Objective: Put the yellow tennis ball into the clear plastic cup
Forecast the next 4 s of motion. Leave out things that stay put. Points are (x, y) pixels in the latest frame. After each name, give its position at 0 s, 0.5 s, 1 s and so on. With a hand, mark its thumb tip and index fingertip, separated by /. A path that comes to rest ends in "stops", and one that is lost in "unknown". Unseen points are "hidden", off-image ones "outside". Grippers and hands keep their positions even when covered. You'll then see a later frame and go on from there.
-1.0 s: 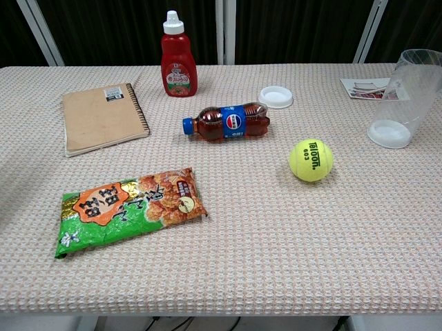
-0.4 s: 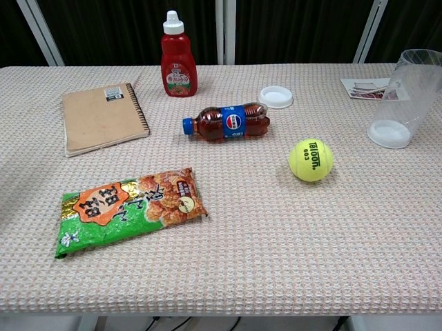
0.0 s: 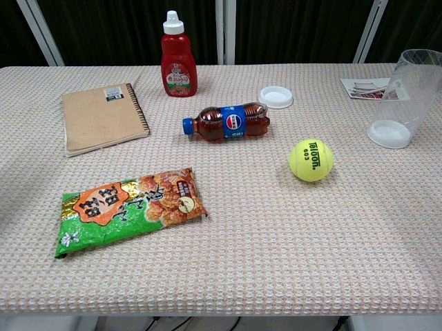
yellow tennis ball: (311, 160) (311, 160) (311, 160) (311, 160) (323, 126) (377, 22) (431, 28) (441, 35) (408, 106)
right robot hand: outside (379, 170)/(334, 92) (327, 181)/(287, 117) (319, 185)/(287, 141) (326, 147)/(302, 114) (366, 46)/(342, 8) outside outside outside

